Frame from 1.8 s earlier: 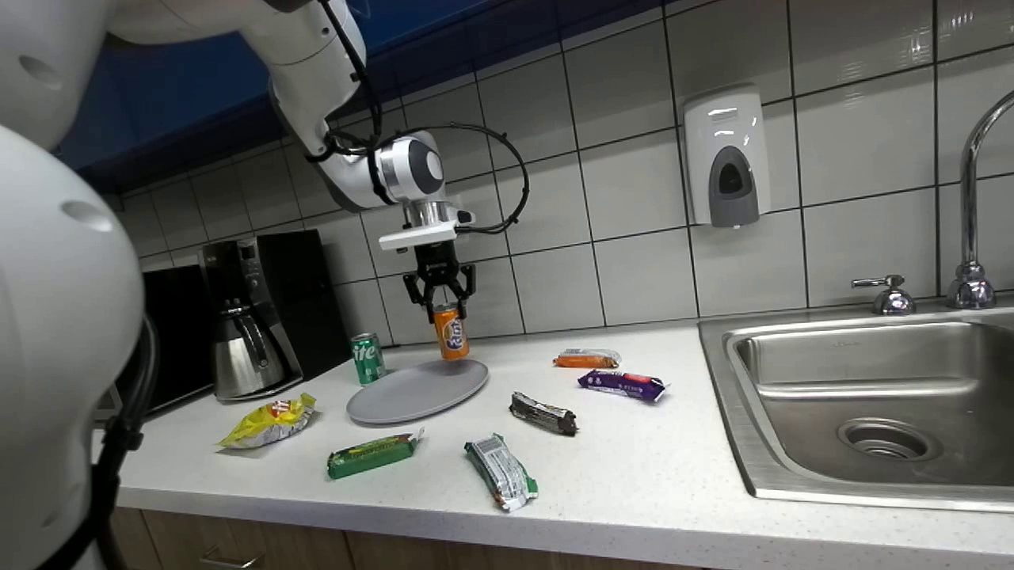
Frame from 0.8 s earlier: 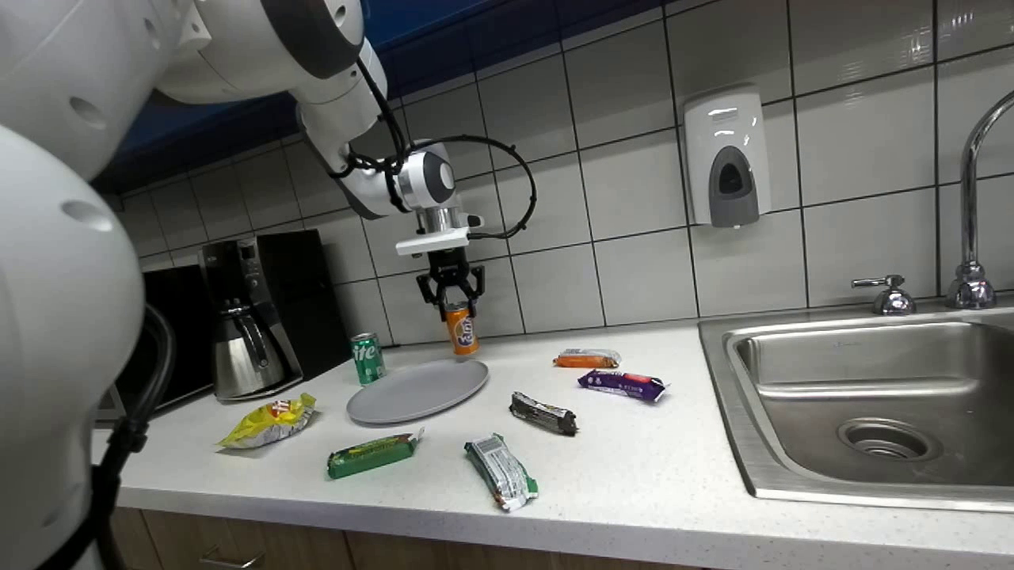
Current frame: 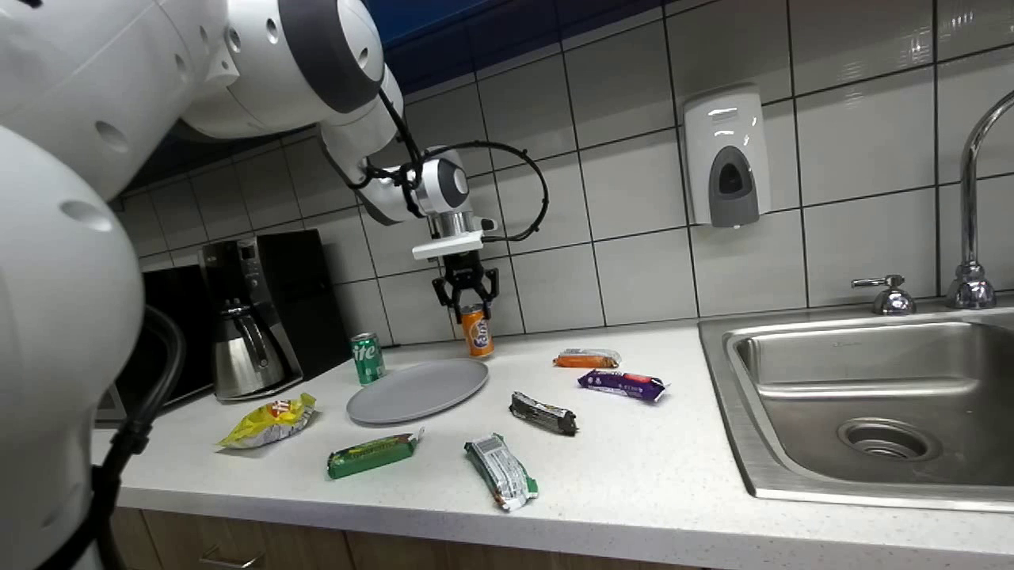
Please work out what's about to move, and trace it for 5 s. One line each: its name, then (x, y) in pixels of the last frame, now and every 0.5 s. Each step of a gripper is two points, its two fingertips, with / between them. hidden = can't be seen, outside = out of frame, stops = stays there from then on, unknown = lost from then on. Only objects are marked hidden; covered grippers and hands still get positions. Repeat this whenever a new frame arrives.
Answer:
gripper: (488, 318)/(462, 323) (495, 323)/(469, 327) (500, 317)/(465, 323) (501, 309)/(463, 315) (493, 292)/(455, 299) (487, 281)/(448, 287) (493, 277)/(452, 284) (501, 286)/(458, 293) (523, 288)/(480, 296) (539, 290)/(496, 297) (539, 291)/(496, 298)

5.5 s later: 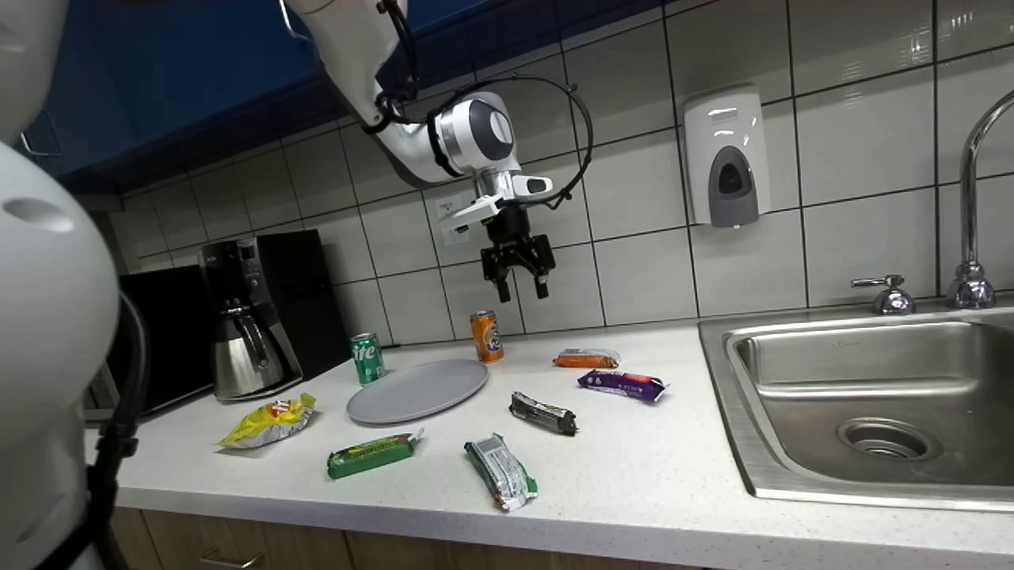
gripper: (544, 298)/(507, 302) (561, 305)/(533, 305) (568, 316)/(552, 311) (571, 328)/(565, 320) (574, 335)/(577, 324) (576, 346)/(582, 333) (580, 354)/(586, 341) (583, 360)/(589, 347) (587, 362)/(590, 355) (591, 361)/(593, 355) (577, 347)/(579, 341)

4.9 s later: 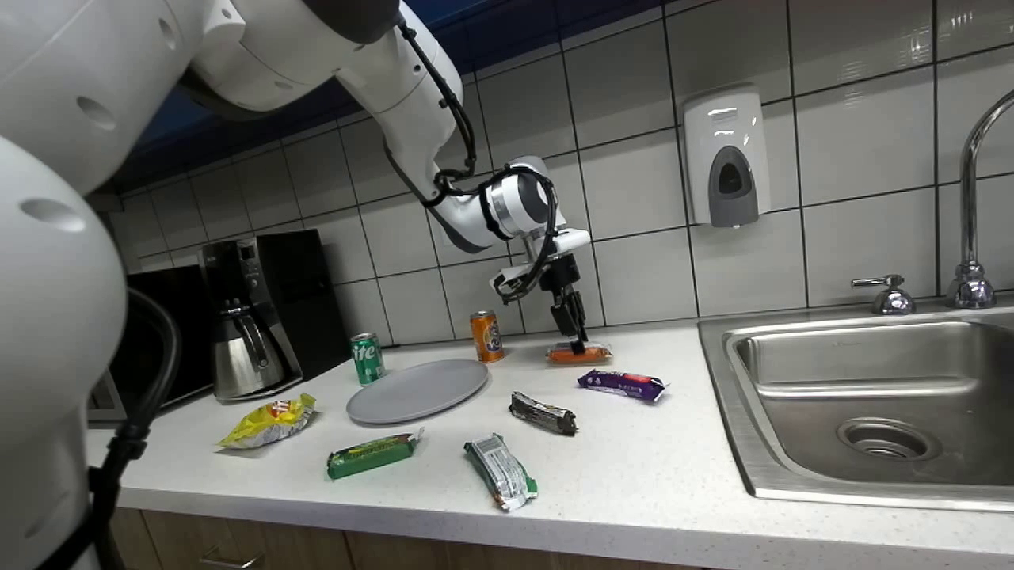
orange snack bar: (580, 355) (559, 329) (528, 321) (492, 332) (466, 339) (454, 354) (449, 367) (445, 375) stops
gripper: (582, 353)/(584, 347) (562, 329)/(563, 324) (531, 321)/(530, 316) (497, 330)/(495, 326) (471, 338)/(469, 335) (459, 353)/(456, 349) (455, 363)/(451, 360) (455, 363)/(448, 359) (456, 350)/(446, 345) (464, 326)/(453, 321) (478, 318)/(468, 313)

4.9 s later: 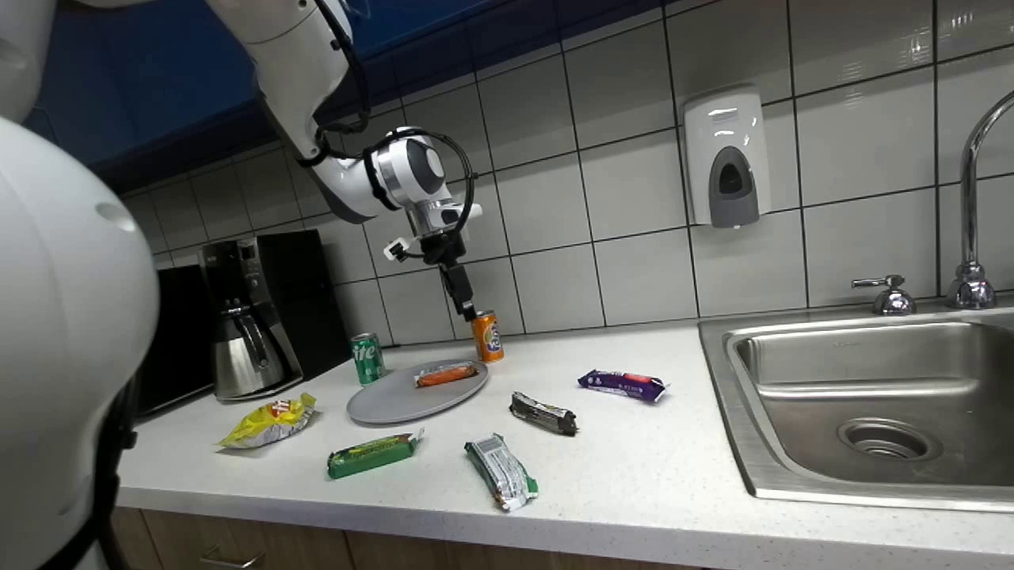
gripper: (473, 319)/(462, 313) (499, 318)/(492, 312) (501, 321)/(494, 315) (504, 321)/(502, 313) (520, 320)/(526, 307) (536, 323)/(548, 306) (543, 323)/(562, 304) (558, 331)/(583, 311) (582, 338)/(610, 318) (601, 354)/(632, 333) (607, 383)/(638, 361)

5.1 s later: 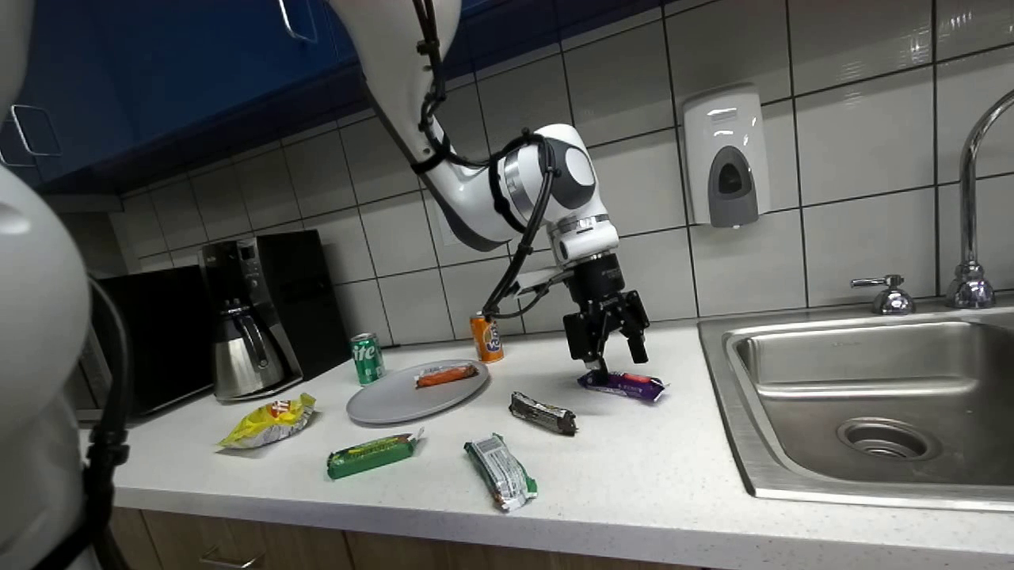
purple snack bar: (623, 385) (623, 385) (623, 385) (623, 385) (623, 385) (625, 382) (612, 372) (569, 338) (536, 327) (512, 334) (486, 350)
gripper: (608, 386)/(639, 364) (620, 396)/(651, 374) (625, 397)/(655, 375) (623, 394)/(651, 372) (618, 395)/(644, 374) (626, 394)/(639, 383) (617, 381)/(621, 377) (574, 346)/(579, 343) (542, 334)/(546, 330) (518, 340)/(520, 337) (494, 356)/(495, 353)

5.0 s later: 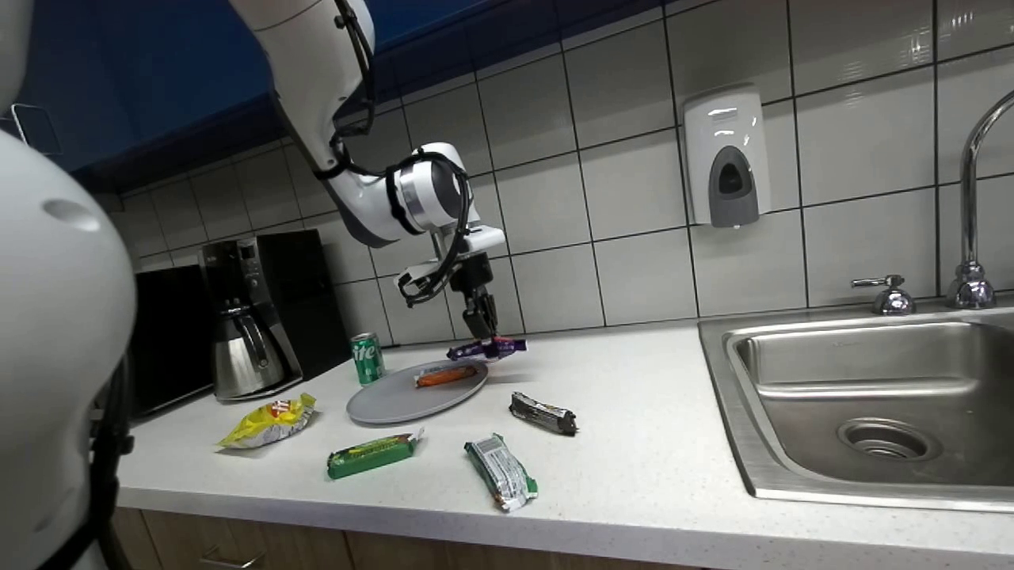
purple snack bar: (486, 350) (464, 354) (453, 372) stops
gripper: (494, 356)/(495, 353) (470, 360)/(470, 357) (460, 374)/(460, 371) (461, 375)/(460, 369) (456, 348)/(454, 338) (454, 326)/(455, 317) (448, 330)/(464, 319) (445, 334)/(475, 320) (461, 331)/(498, 314) (475, 346)/(517, 326) (504, 371)/(548, 347)

